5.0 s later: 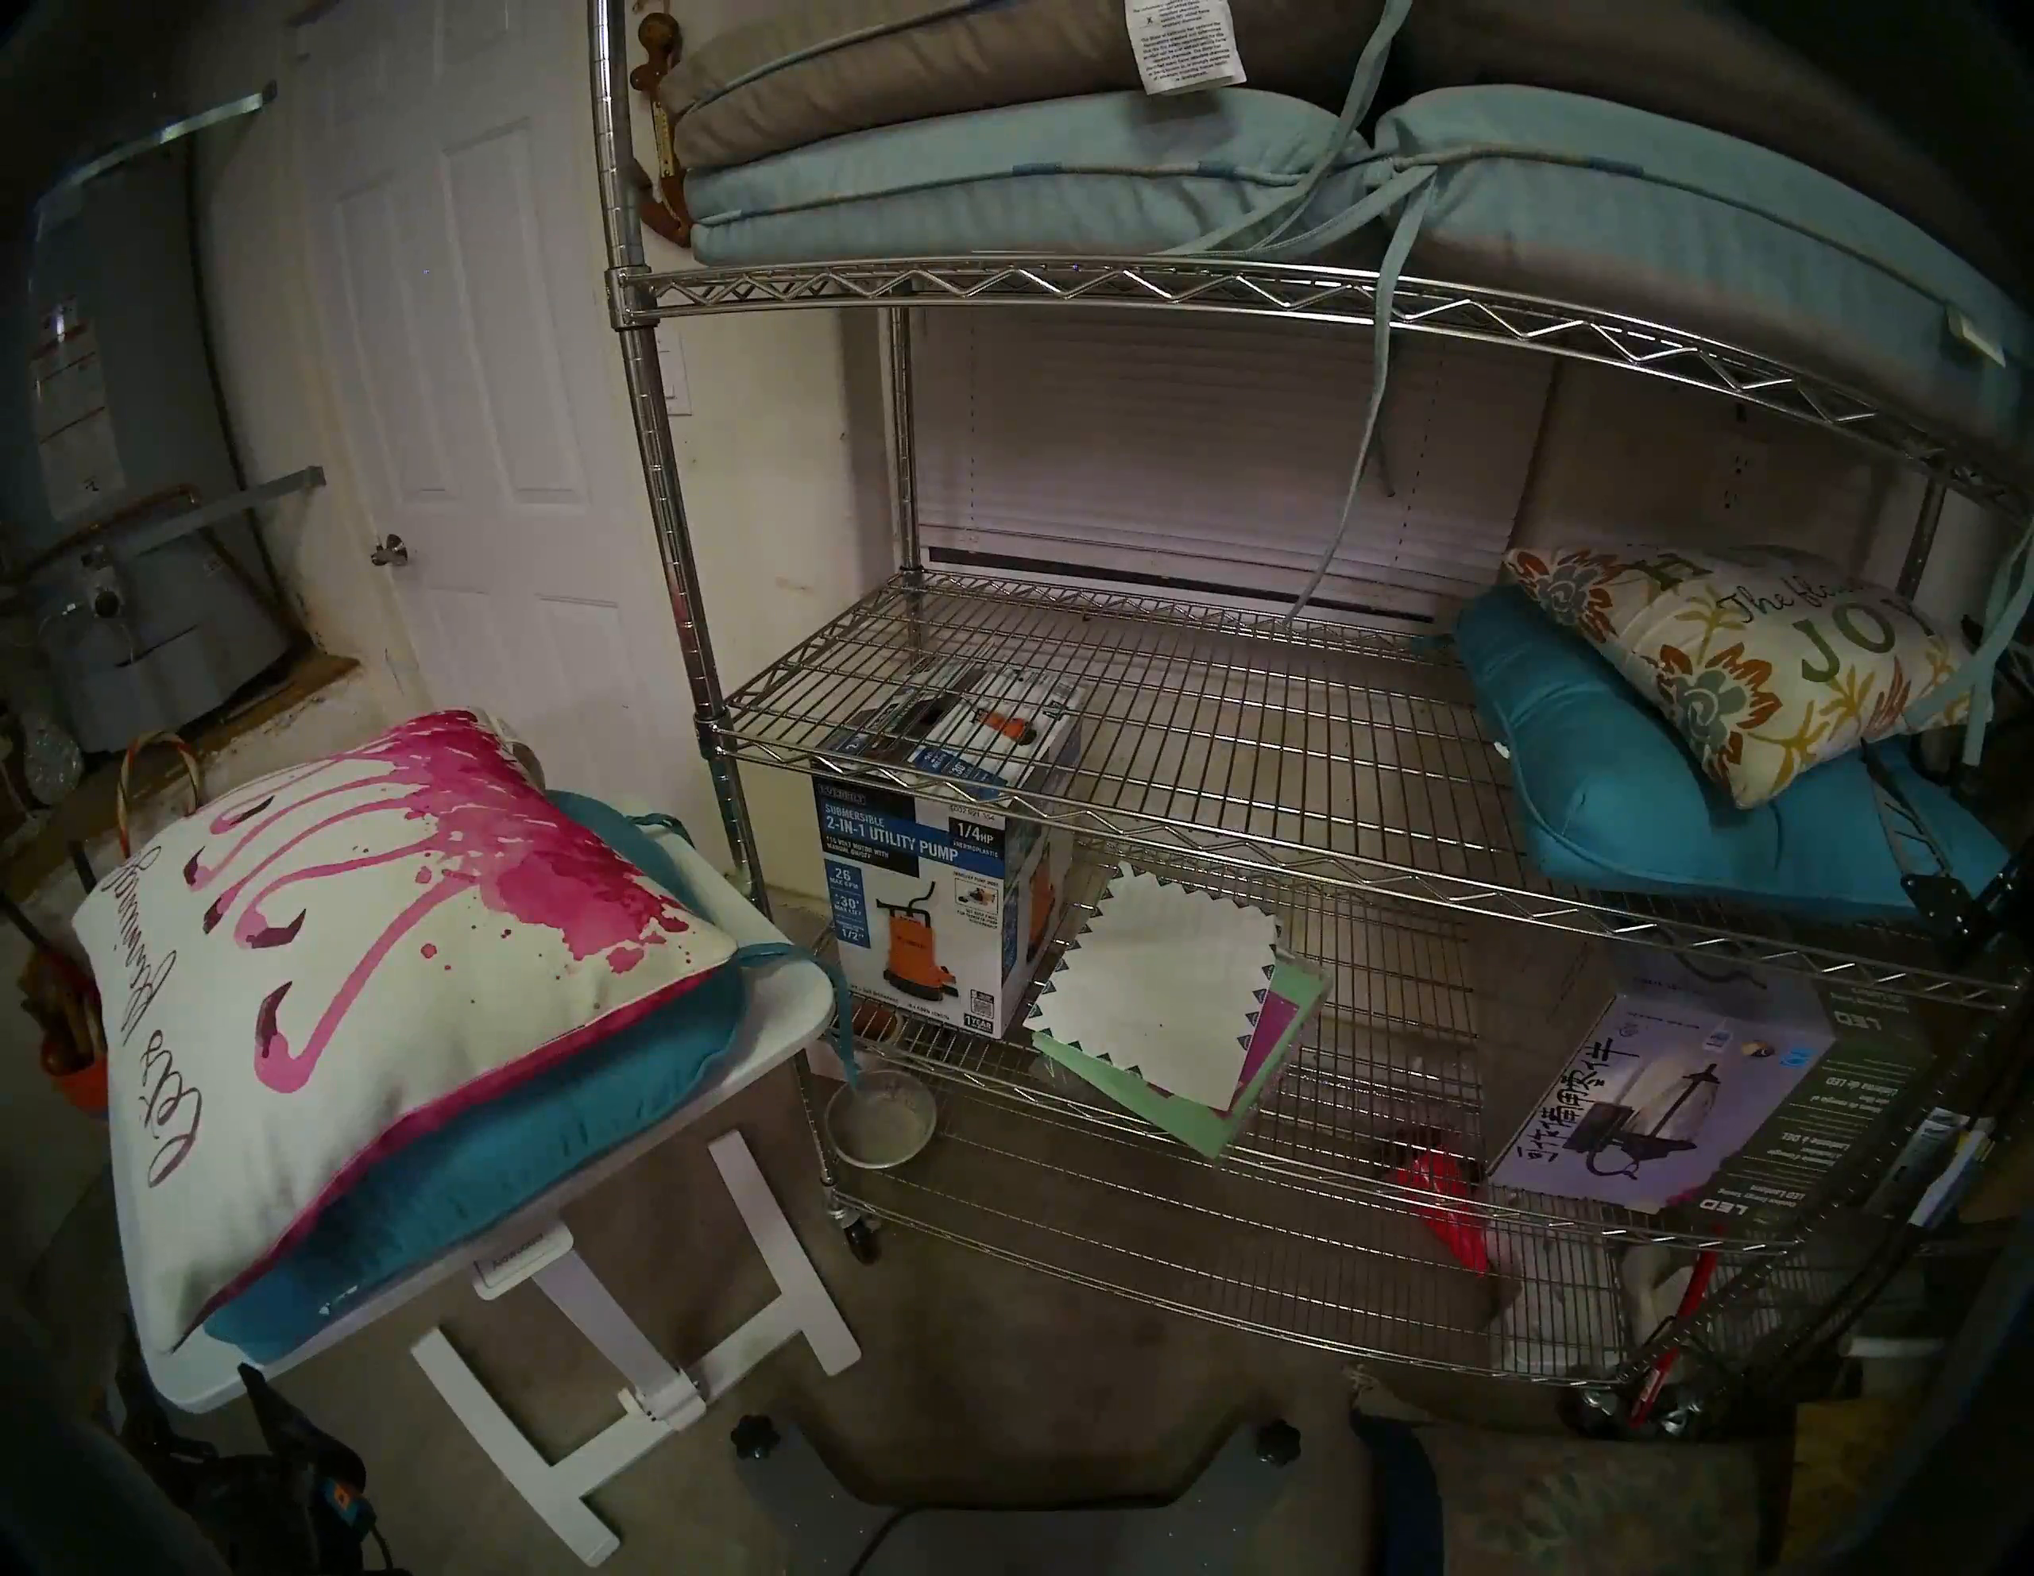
left gripper: (124, 1325)/(241, 1363) (124, 1319)/(229, 1376) (116, 1275)/(226, 1343) (108, 1231)/(224, 1310) (107, 1208)/(223, 1289) (116, 1187)/(215, 1274) (124, 1166)/(200, 1252) (129, 1150)/(183, 1225) (135, 1134)/(166, 1199) (137, 1128)/(155, 1177) (137, 1128)/(153, 1169)
right gripper: (1859, 753)/(1971, 655) (1859, 753)/(1971, 655) (1859, 753)/(1971, 655) (1859, 753)/(1971, 655) (1859, 753)/(1971, 655) (1859, 753)/(1971, 655) (1861, 759)/(1975, 664) (1864, 768)/(1982, 680) (1867, 778)/(1990, 696) (1886, 778)/(2010, 719) (1875, 779)/(2012, 750)

